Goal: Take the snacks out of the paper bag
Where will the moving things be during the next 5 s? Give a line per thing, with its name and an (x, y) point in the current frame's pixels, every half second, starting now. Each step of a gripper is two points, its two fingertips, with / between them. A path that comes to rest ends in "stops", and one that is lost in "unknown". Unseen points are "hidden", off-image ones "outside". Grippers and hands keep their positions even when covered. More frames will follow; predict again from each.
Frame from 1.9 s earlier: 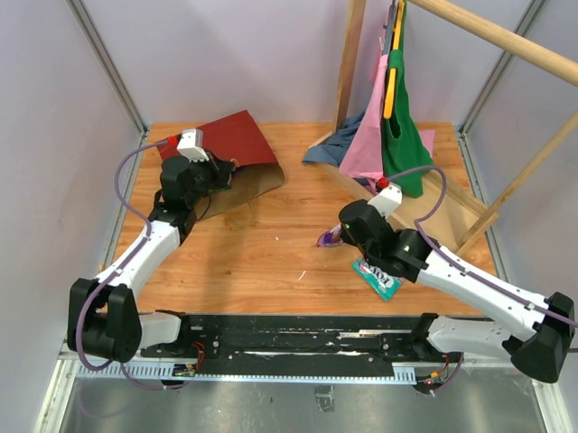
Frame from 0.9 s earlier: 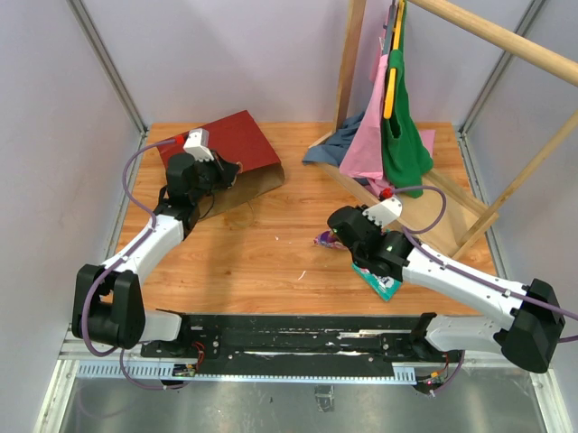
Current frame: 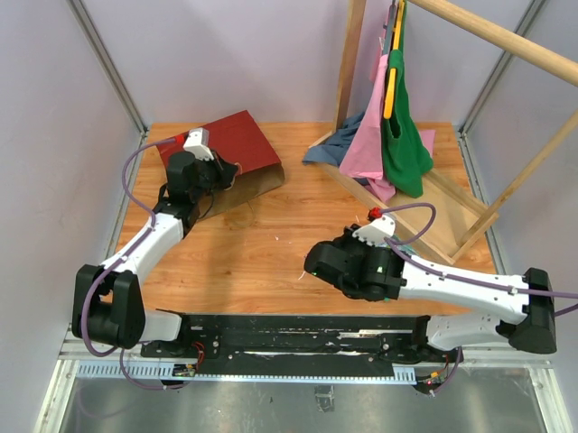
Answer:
purple candy packet: hidden hidden hidden (330, 260) (334, 252) (339, 244) (342, 247) (345, 248) (348, 246) (344, 246) (353, 256)
teal candy packet: (387, 267) (387, 267) (387, 267) (387, 267) (387, 267) (387, 267) (387, 267) (388, 268) (388, 269) (389, 270) (401, 275)
robot's right gripper: (337, 239)/(337, 239) (347, 230)/(347, 230) (328, 242)/(328, 242) (343, 228)/(343, 228) (343, 212)/(343, 212) (327, 190)/(353, 203) (319, 230)/(319, 230) (321, 236)/(321, 236) (318, 207)/(318, 207) (318, 219)/(318, 219) (334, 232)/(334, 232)

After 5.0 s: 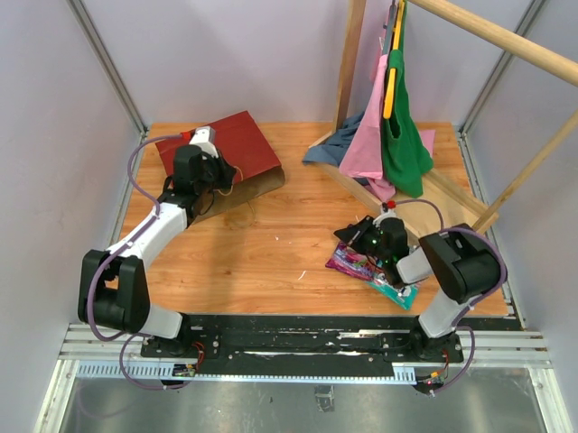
robot's right gripper: (335, 232)/(335, 232) (340, 215)/(341, 216) (349, 243)/(349, 243) (354, 239)/(355, 239) (337, 227)/(345, 226) (299, 228)/(315, 222) (269, 230)/(285, 221) (240, 222)/(256, 215) (228, 214)/(242, 210) (214, 196)/(228, 194) (208, 194)/(225, 189)

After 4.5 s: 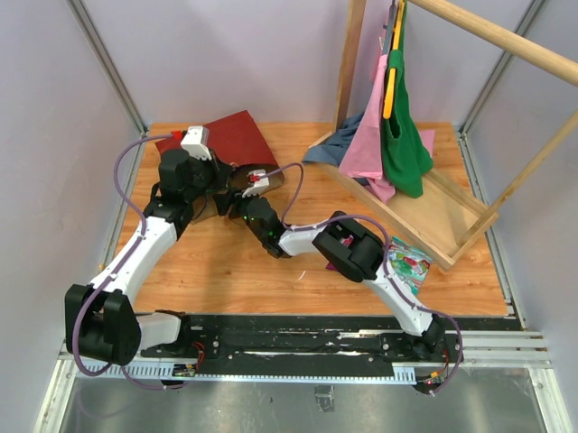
robot's right gripper: (214, 195)/(228, 193) (207, 193)/(224, 188) (200, 189)/(218, 182) (200, 189)/(218, 178) (210, 201)/(224, 196) (220, 174)/(229, 180) (224, 174)/(231, 183) (221, 175)/(228, 184) (221, 174)/(223, 178) (224, 179)/(224, 179) (230, 184)/(230, 184)

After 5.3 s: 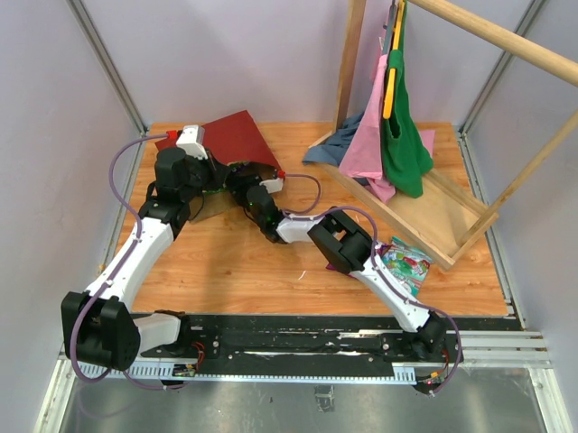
yellow-green candy packet: (226, 169) hidden hidden (226, 169) (230, 176) (248, 189) (266, 203) (275, 207) (312, 198) (326, 205) (329, 215)
robot's right gripper: (225, 178)/(229, 183) (218, 165)/(226, 176) (222, 168)/(230, 178) (227, 171)/(227, 171) (236, 183)/(236, 183) (245, 195)/(245, 195) (261, 207)/(261, 207) (266, 203)/(266, 203) (295, 201)/(295, 201) (311, 226)/(311, 226) (314, 217)/(314, 217)

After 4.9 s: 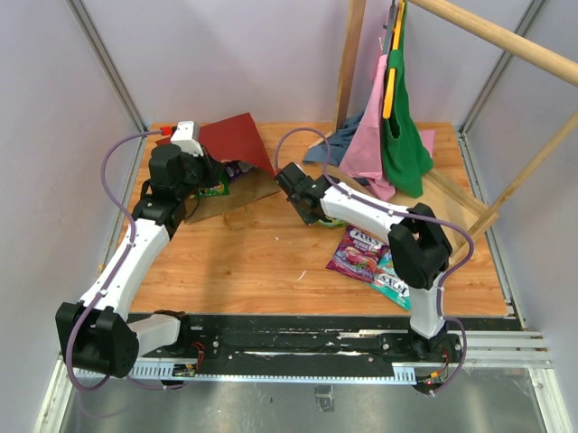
pink shirt: (370, 140) (370, 140) (378, 138) (375, 138) (369, 134) (364, 129) (360, 126) (363, 131) stops
green top on yellow hanger: (403, 122) (403, 122) (405, 122) (403, 122) (401, 118) stops
robot's right gripper: (315, 217)/(315, 217) (313, 219)/(313, 219) (318, 212)/(318, 212) (309, 206)/(324, 214) (298, 188)/(316, 195) (314, 196)/(331, 200) (336, 208)/(342, 213) (327, 198)/(348, 211) (343, 233)/(368, 244) (348, 243)/(368, 252) (357, 236)/(370, 245)

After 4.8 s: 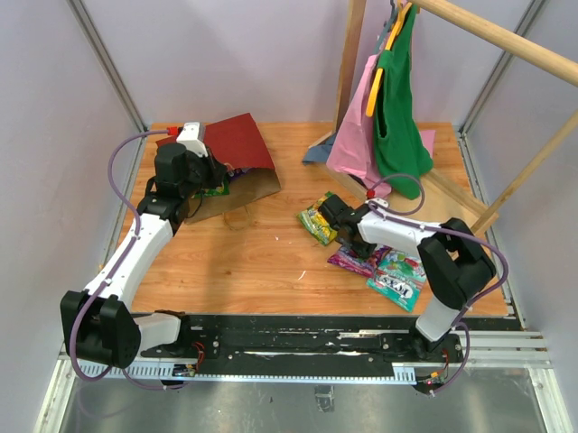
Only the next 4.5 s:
robot's left gripper: (226, 167)/(226, 167) (225, 167)/(225, 167) (227, 167)/(227, 167) (230, 171)/(230, 171) (230, 171)/(230, 171) (229, 166)/(229, 166) (226, 151)/(226, 151) (228, 153)/(228, 153) (220, 151)/(220, 151) (225, 153)/(225, 153)
robot's right gripper: (351, 242)/(366, 250) (354, 227)/(370, 238) (321, 187)/(343, 200) (321, 175)/(341, 186) (313, 178)/(333, 186) (304, 176)/(328, 183) (272, 195)/(294, 194) (234, 198)/(246, 202) (231, 189)/(241, 197) (217, 181)/(227, 187)

